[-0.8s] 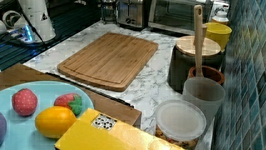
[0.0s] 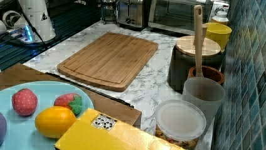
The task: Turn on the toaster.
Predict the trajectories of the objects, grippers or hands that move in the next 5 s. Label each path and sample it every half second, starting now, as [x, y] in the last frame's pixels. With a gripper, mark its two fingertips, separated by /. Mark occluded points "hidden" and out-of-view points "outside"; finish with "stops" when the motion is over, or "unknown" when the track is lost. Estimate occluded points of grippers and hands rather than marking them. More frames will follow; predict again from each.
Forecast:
toaster lever: [127, 4] [127, 4] [127, 4] [127, 4] [127, 4] [127, 4] [127, 4] [127, 5] [127, 7] [127, 9] [127, 12]
robot gripper: outside outside outside outside outside outside outside [126, 5]/[129, 5] [126, 6]/[129, 7] [126, 8]/[129, 9] [126, 11]/[129, 11]

